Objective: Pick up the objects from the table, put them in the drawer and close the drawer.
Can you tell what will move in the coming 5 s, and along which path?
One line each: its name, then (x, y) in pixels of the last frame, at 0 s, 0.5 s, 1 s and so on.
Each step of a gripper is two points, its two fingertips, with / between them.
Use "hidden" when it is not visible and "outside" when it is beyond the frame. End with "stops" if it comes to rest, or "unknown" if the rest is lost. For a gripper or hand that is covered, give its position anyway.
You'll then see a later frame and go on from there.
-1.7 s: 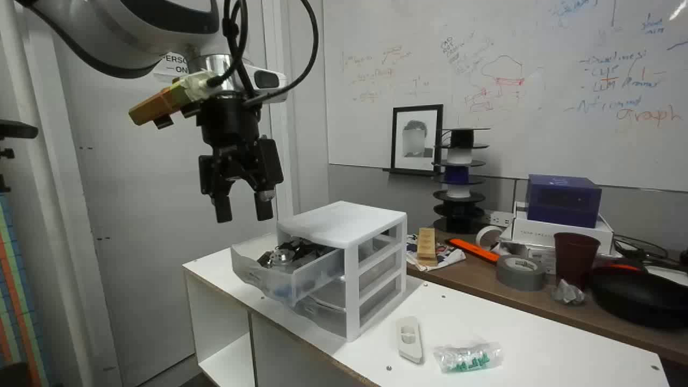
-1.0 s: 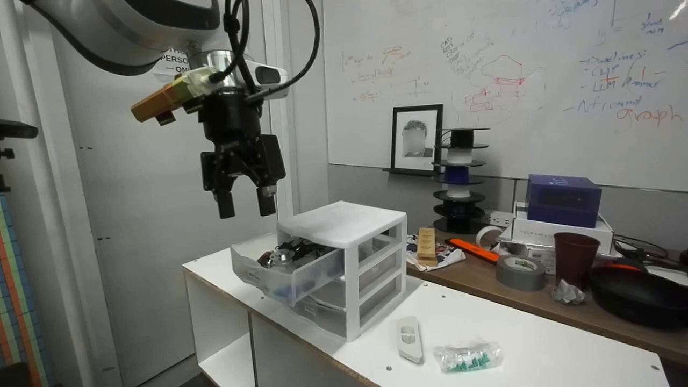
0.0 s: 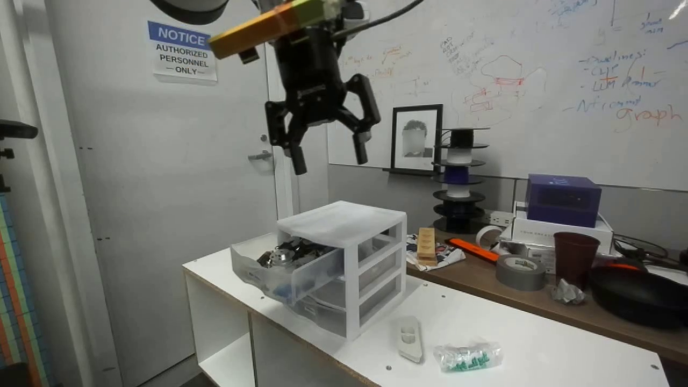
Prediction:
gripper: (363, 164)/(306, 175) (422, 234)/(363, 233) (449, 265)/(392, 270) (475, 306)/(415, 315) (484, 348)/(420, 346) (521, 371)/(445, 356) (480, 368)/(421, 336) (482, 375)/(428, 336) (488, 381)/(437, 341) (490, 374)/(443, 338) outside/(453, 368)

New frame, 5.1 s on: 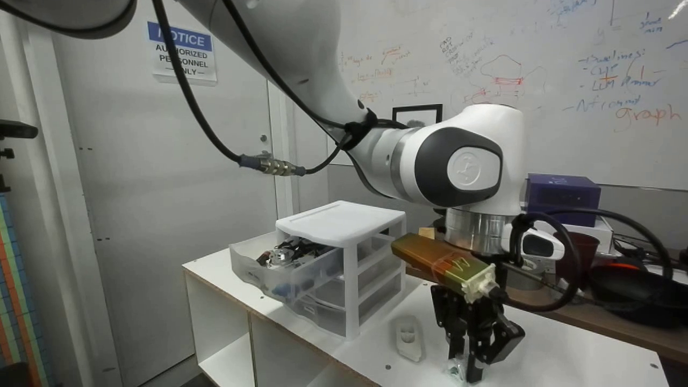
clear plastic bag with green pieces: (469, 364) (450, 315) (431, 265) (392, 223) (338, 206) (302, 217) (282, 240) (273, 254) (280, 258) (281, 261) (282, 264)
gripper: (474, 384)/(456, 368) (460, 342)/(456, 339) (443, 270)/(438, 268) (398, 237)/(393, 237) (330, 207)/(326, 208) (312, 229)/(308, 230) (288, 237)/(284, 237) (272, 257)/(267, 258) (286, 258)/(281, 259) (309, 253)/(275, 262) (331, 227)/(275, 238)

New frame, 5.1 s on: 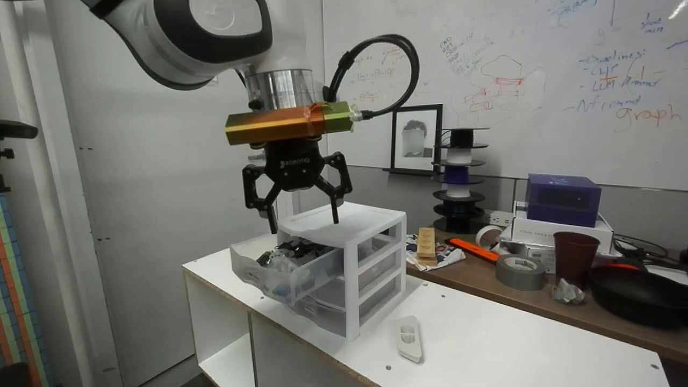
white oblong plastic piece: (410, 339) (410, 339) (410, 339) (410, 339) (410, 339) (410, 339) (410, 339) (415, 337) (422, 336) (441, 307) (422, 254)
gripper: (334, 222)/(278, 232) (388, 211)/(328, 218) (432, 253)/(370, 259) (453, 298)/(395, 303) (448, 322)/(392, 323) (433, 324)/(381, 324) (436, 332)/(383, 332) (426, 346)/(394, 346) (428, 346)/(405, 346) (450, 324)/(426, 326) (455, 261)/(429, 265)

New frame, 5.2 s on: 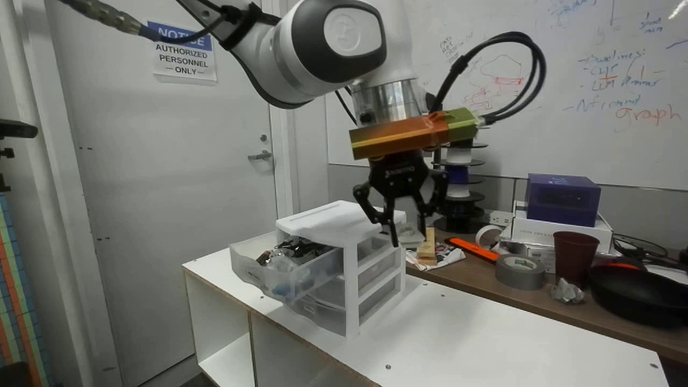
white oblong plastic piece: (406, 230) (345, 207) (305, 191) (275, 217) (268, 243) (273, 250) (281, 250) (290, 252) stops
gripper: (422, 242)/(398, 247) (358, 222)/(336, 228) (322, 200)/(298, 207) (287, 228)/(263, 235) (281, 258)/(257, 264) (282, 257)/(258, 264) (291, 257)/(268, 263) (305, 253)/(276, 261) (307, 248)/(256, 259) (309, 216)/(259, 226) (317, 172)/(265, 183)

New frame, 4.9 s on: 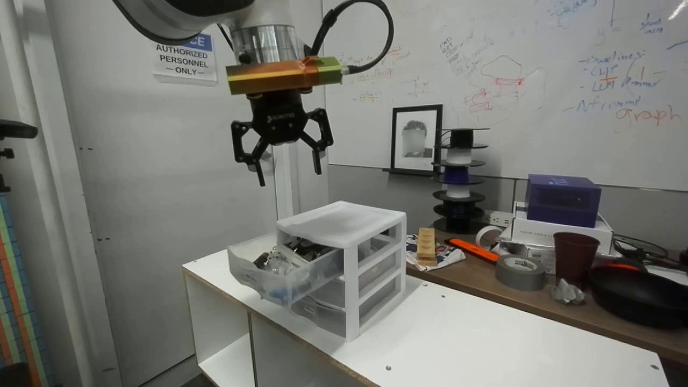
translucent plastic drawer: (296, 264) (296, 264) (296, 264) (296, 264) (296, 264) (299, 263) (314, 255) (329, 248) (340, 242) stops
gripper: (317, 173)/(266, 185) (292, 188)/(238, 197) (223, 206)/(174, 210) (184, 245)/(148, 241) (186, 294)/(164, 284) (222, 308)/(217, 306) (274, 288)/(270, 286) (313, 277)/(309, 276) (313, 280)/(305, 279) (291, 254)/(259, 253) (277, 187)/(233, 196)

